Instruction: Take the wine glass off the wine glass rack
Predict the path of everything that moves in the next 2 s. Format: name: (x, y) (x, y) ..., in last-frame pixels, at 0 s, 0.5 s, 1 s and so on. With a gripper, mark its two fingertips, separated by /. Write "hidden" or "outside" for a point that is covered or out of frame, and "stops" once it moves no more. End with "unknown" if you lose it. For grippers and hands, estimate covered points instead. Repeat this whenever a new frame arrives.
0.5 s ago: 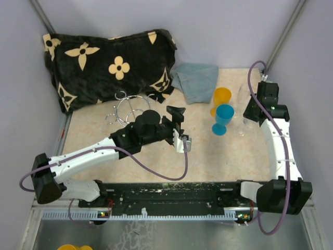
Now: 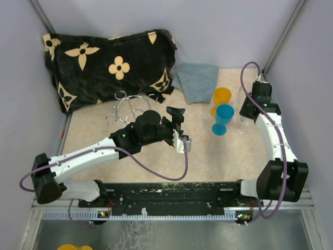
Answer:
robot's right gripper: (244, 113)/(245, 113) (240, 112)/(245, 113) (238, 100)/(251, 103) (238, 97)/(251, 101) (238, 92)/(253, 97)

